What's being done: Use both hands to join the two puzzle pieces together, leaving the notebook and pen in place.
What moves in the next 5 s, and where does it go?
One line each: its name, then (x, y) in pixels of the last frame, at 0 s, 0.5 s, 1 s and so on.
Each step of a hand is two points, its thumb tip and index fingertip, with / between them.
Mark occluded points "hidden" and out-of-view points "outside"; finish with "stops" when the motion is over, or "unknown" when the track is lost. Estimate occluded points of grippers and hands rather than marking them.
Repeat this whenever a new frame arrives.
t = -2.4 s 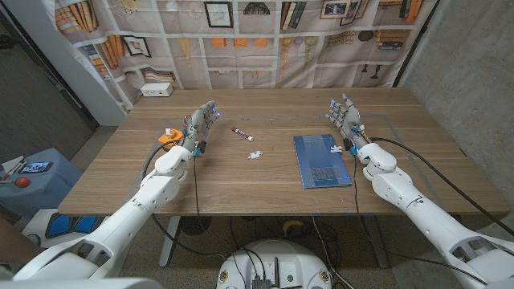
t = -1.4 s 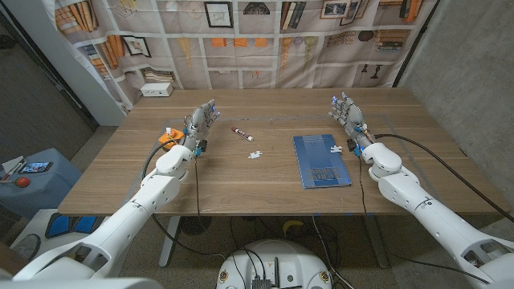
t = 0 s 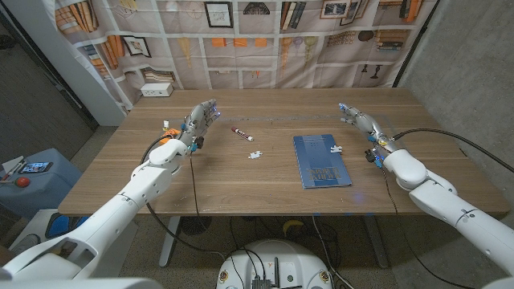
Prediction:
left robot hand: (214, 108)/(214, 100) (212, 111)/(211, 101) (210, 112)/(210, 104) (209, 115)/(210, 106) (208, 117)/(209, 108) (208, 119)/(208, 110) (208, 120)/(208, 111) (208, 121)/(208, 112) (208, 122)/(208, 113) stops
right robot hand: (341, 107)/(341, 104) (342, 112)/(341, 108) (341, 121)/(343, 111) (341, 131)/(343, 116) (343, 136)/(343, 120) (346, 141)/(344, 123) (347, 146)/(344, 126) (347, 151)/(342, 130) (347, 154)/(341, 134) (346, 156)/(340, 136) (345, 157)/(339, 139)

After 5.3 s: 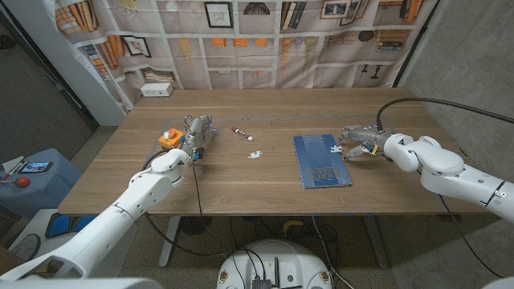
right robot hand: (345, 158)/(338, 140) (344, 157)/(338, 142) (343, 155)/(338, 144) (342, 154)/(338, 145) (341, 153)/(338, 146) (341, 152)/(338, 146) (341, 152)/(339, 147) (341, 152)/(339, 147) (342, 151)/(339, 147) (342, 149)/(340, 145) (341, 146)/(339, 141)

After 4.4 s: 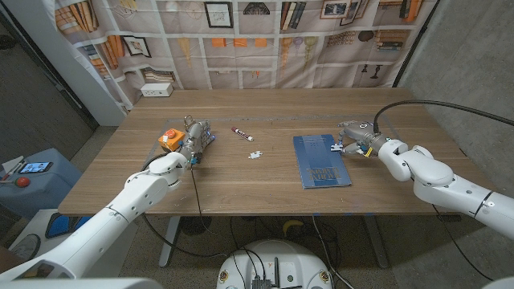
white puzzle piece: (337, 148) (337, 144) (332, 140) (327, 135) (323, 131) (319, 129) (317, 128) (314, 128) (309, 126) (306, 125) (302, 124)
left robot hand: (207, 131)/(208, 122) (208, 130)/(209, 121) (209, 128)/(211, 120) (212, 124)/(215, 116) (215, 122)/(219, 113) (216, 123)/(221, 112) (220, 124)/(224, 114) (229, 128)/(230, 120) (234, 138)/(236, 128) (238, 148)/(241, 137) (242, 157)/(247, 146)
right robot hand: (342, 150)/(340, 145) (342, 147)/(340, 142) (338, 143)/(336, 137) (333, 138)/(330, 133) (329, 134)/(326, 129) (326, 132)/(323, 127) (323, 130)/(320, 126) (320, 129)/(317, 124) (315, 128)/(312, 124) (311, 127)/(309, 122) (308, 126)/(306, 121)

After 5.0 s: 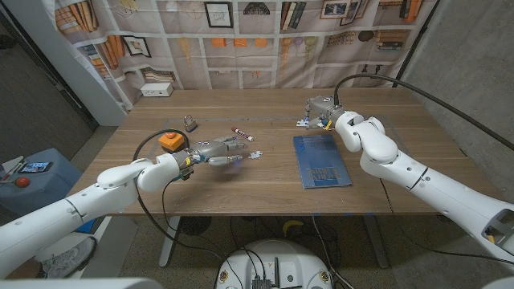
white puzzle piece: (302, 124) (298, 125) (295, 127) (292, 130) (288, 133) (285, 136) (282, 138) (279, 140) (275, 142) (271, 143) (270, 144)
left robot hand: (242, 157)/(247, 146) (244, 164)/(250, 151) (247, 167)/(252, 154) (247, 168)/(253, 155) stops
right robot hand: (308, 126)/(306, 121) (304, 127)/(302, 123) (300, 128)/(299, 124) (297, 132)/(296, 127) (294, 135)/(292, 131) (291, 138)/(289, 134) (288, 140)/(286, 136) (284, 141)/(283, 137) (281, 143)/(279, 139) (277, 144)/(275, 140) (274, 145)/(272, 141)

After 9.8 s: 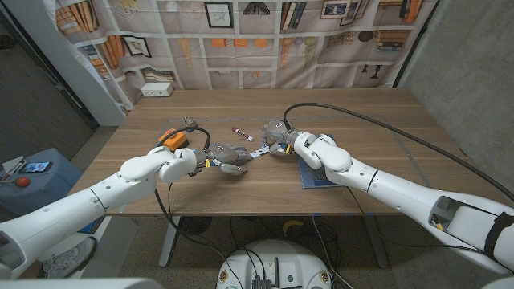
right robot hand: (269, 152)/(266, 147) (269, 152)/(266, 147) (269, 153)/(266, 148) (269, 153)/(265, 148) (269, 153)/(266, 148) (269, 153)/(266, 148) (268, 154)/(265, 147) (267, 157)/(262, 144) (266, 154)/(262, 140) (263, 150)/(262, 134) (263, 147)/(263, 130)

